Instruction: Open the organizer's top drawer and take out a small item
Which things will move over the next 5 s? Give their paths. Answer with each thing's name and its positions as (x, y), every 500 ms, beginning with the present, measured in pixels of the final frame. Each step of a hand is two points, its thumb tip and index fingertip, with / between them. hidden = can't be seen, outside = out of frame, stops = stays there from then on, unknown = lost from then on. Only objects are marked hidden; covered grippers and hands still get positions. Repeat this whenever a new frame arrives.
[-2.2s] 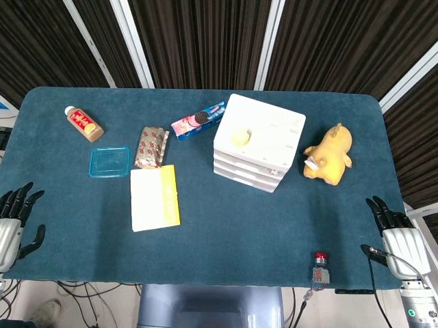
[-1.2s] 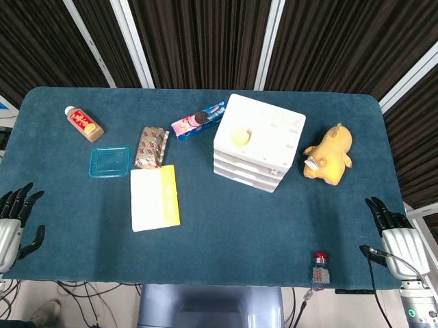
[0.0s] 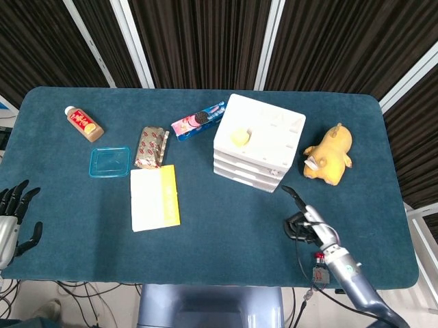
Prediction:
clear plastic top drawer: (257, 141) (257, 141) (257, 141) (257, 141) (257, 141) (257, 141) (257, 140) (256, 140) (255, 141) (254, 146) (252, 150)
right robot hand: (287, 227)/(282, 187) (264, 219)/(260, 180) (250, 212)/(246, 174) (246, 205)/(242, 168) (245, 200)/(242, 164) (242, 198)/(239, 163) (240, 197)/(237, 162) (239, 196)/(236, 161) (238, 197)/(235, 162) (237, 201)/(233, 166) (236, 207)/(231, 172)

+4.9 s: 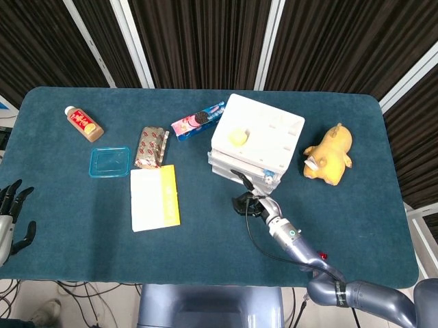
clear plastic top drawer: (253, 150) (250, 154) (251, 153) (251, 153) (251, 153) (251, 153) (251, 153) (251, 153) (251, 154) (250, 156) (248, 161)
right robot hand: (236, 206)/(231, 171) (235, 209)/(229, 174) (237, 210)/(230, 174) (241, 214)/(233, 178) (245, 218)/(237, 182) (248, 215)/(240, 181) (249, 201)/(241, 170) (244, 198)/(236, 170) (245, 198)/(236, 170) (244, 196)/(234, 175) (243, 198)/(233, 180)

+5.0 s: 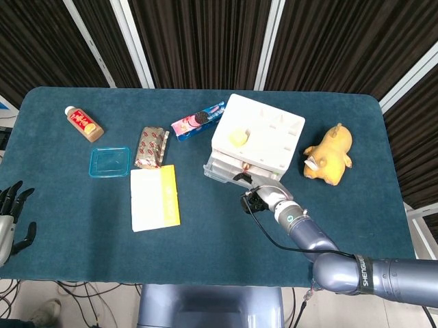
clear plastic top drawer: (248, 161) (246, 167) (244, 172) (244, 176) (243, 178) stops
small gold bell: (246, 165) (244, 171) (243, 175) (242, 178) (242, 180) stops
right robot hand: (243, 198)/(233, 180) (241, 204)/(231, 184) (240, 206)/(230, 189) (240, 210)/(229, 194) (240, 211)/(229, 196) (240, 212)/(229, 197) (240, 213)/(229, 197) (242, 212)/(235, 186) (247, 213)/(233, 177) (248, 201)/(234, 167) (246, 199)/(231, 167)

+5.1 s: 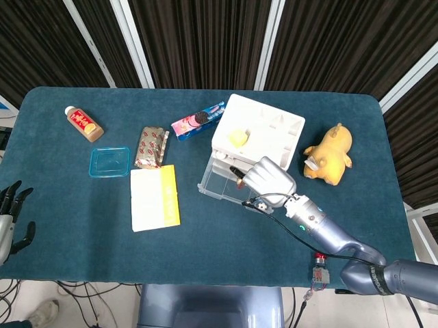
right robot hand: (245, 199)/(231, 168) (242, 194)/(224, 172) (241, 193)/(222, 176) (241, 192)/(222, 176) (241, 191)/(223, 176) (243, 189)/(225, 175) (245, 187)/(230, 175) stops

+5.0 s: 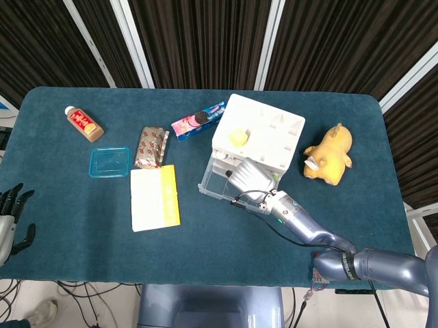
right robot hand: (243, 185)/(231, 177) (243, 185)/(231, 178) (242, 185)/(231, 178) (242, 185)/(231, 179) (242, 185)/(231, 179) (242, 184)/(232, 179) (250, 180)/(239, 173) (280, 174)/(269, 166) (310, 182)/(300, 174) (311, 199)/(302, 191) (300, 210)/(292, 203)

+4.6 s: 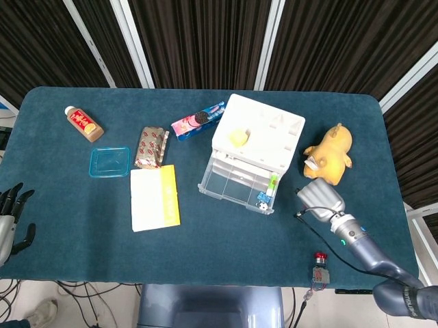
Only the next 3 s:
right robot hand: (309, 202)/(300, 195) (298, 212)/(289, 205) (294, 216)/(286, 208) (294, 217)/(285, 207) (296, 217)/(287, 204) (342, 202)/(339, 175) (372, 215)/(377, 179)

